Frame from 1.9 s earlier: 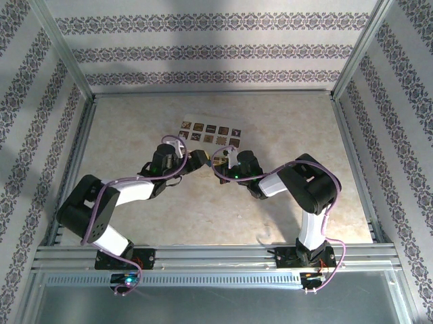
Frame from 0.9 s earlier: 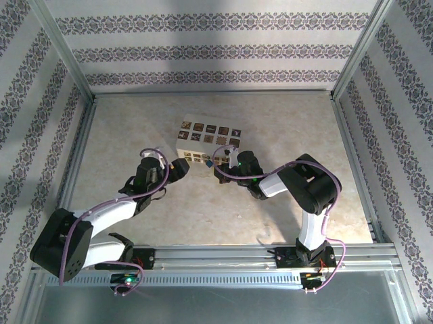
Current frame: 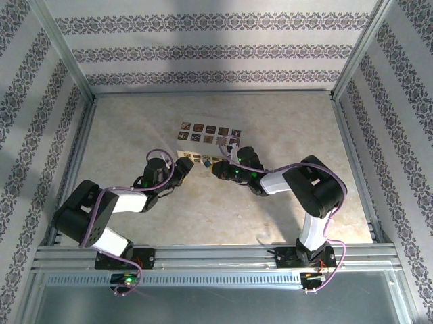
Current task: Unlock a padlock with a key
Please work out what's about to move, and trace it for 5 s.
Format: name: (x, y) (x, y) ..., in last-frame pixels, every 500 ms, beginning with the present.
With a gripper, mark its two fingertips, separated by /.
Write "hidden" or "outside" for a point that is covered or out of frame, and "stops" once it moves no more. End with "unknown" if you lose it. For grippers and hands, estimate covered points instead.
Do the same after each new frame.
robot's left gripper: (175, 168)/(180, 158) (183, 165)/(185, 155) (192, 162)/(193, 155) (195, 159)/(195, 155) stops
robot's right gripper: (209, 167)/(209, 167) (209, 165)/(209, 165) (209, 165)/(209, 165) (209, 165)/(209, 165) (210, 165)/(210, 165) (216, 160)/(220, 161) (226, 160)/(236, 156) (229, 170)/(246, 151) (230, 174)/(244, 150) (226, 181)/(235, 156) (220, 184)/(223, 159)

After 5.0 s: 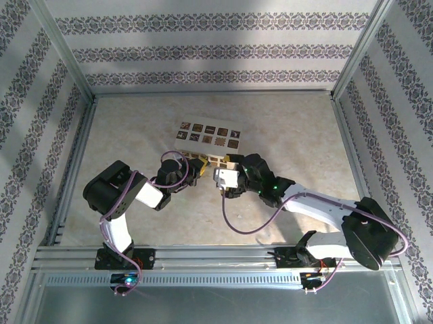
robot's right gripper: (220, 184)/(224, 159) (214, 180)/(216, 158) (211, 177)/(212, 162) (209, 173)/(210, 163) (208, 168)/(209, 164) (208, 165)/(208, 165) (207, 165)/(207, 165) (206, 161)/(206, 161) stops

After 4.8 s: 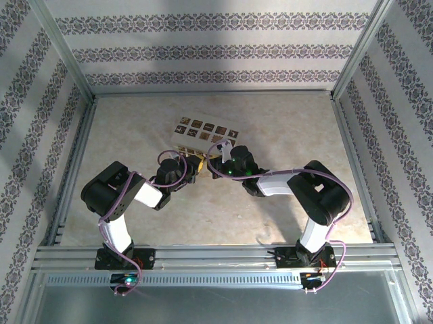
robot's left gripper: (189, 156)/(189, 155) (192, 158)/(192, 158) (192, 160)/(192, 159) (190, 164)/(191, 162) (189, 168)/(190, 162) (172, 157)/(178, 149) (138, 154)/(156, 141) (152, 149)/(166, 136) (168, 143)/(178, 132) (160, 138)/(172, 129) (167, 165)/(179, 158)
robot's right gripper: (206, 159)/(206, 159) (210, 157)/(215, 155) (217, 158)/(226, 150) (220, 159)/(229, 151) (221, 159)/(230, 151) (229, 154)/(241, 147) (236, 149)/(255, 145) (233, 153)/(249, 153) (225, 148)/(240, 149) (221, 147)/(235, 148) (221, 146)/(235, 148)

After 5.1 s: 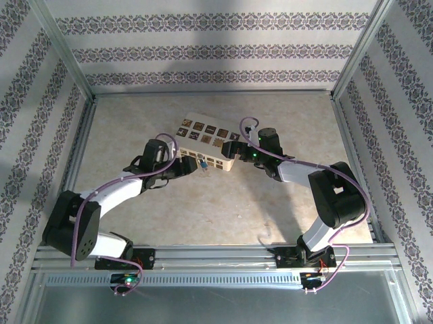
small blue padlock: (203, 164) (202, 162) (202, 161) (205, 162) (213, 165) (217, 167) (217, 167) (216, 167) (216, 166) stops
small silver key: (206, 170) (205, 168) (203, 166) (205, 166) (210, 169) (214, 171) (214, 171) (214, 171) (214, 171) (212, 169) (210, 168)
robot's left gripper: (172, 167)/(184, 161) (170, 162)/(182, 154) (153, 139)/(165, 130) (161, 139)/(173, 131) (173, 155)/(185, 148) (168, 145)/(181, 138) (176, 138)/(187, 131) (182, 142)/(193, 135) stops
robot's right gripper: (221, 146)/(235, 148) (220, 142)/(235, 144) (218, 135)/(233, 137) (218, 135)/(233, 137) (225, 130)/(241, 132) (242, 132)/(259, 134) (223, 164)/(232, 165) (218, 170)/(224, 171) (217, 166)/(221, 167) (217, 166)/(219, 166) (219, 163)/(219, 163)

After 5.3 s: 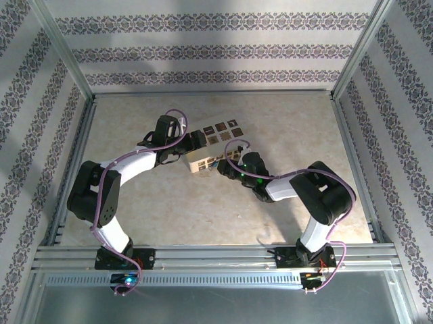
robot's right gripper: (218, 162)/(226, 163) (213, 160)/(224, 161) (210, 159)/(218, 159) (209, 162)/(215, 162) (209, 167)/(215, 165) (209, 166)/(214, 165) (209, 168)/(214, 167) (219, 165)/(224, 165) (219, 159)/(224, 159) (216, 164)/(219, 164) (215, 160)/(219, 161)

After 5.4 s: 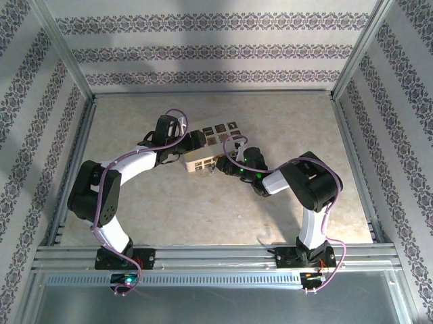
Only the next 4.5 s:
small blue padlock: (214, 166) (214, 166) (212, 166) (214, 167) (215, 167) (217, 165) (223, 159) (234, 159) (256, 155) (258, 164)
small silver key: (212, 169) (212, 169) (210, 169) (212, 171) (213, 171) (214, 169) (220, 163) (231, 161) (253, 157) (256, 169)
robot's left gripper: (181, 143)/(193, 137) (181, 144)/(193, 137) (181, 143)/(193, 137) (181, 143)/(193, 137) (181, 143)/(192, 137) (180, 145)/(192, 139) (181, 148)/(191, 141) (178, 149)/(189, 142) (140, 138)/(158, 130) (106, 153)/(129, 140)
robot's right gripper: (216, 159)/(220, 160) (215, 160)/(220, 161) (211, 158)/(216, 160) (214, 161)/(216, 161) (215, 160)/(215, 160) (219, 157)/(219, 157) (226, 152)/(226, 152) (238, 150)/(238, 150) (258, 145)/(258, 145) (258, 163)/(258, 163)

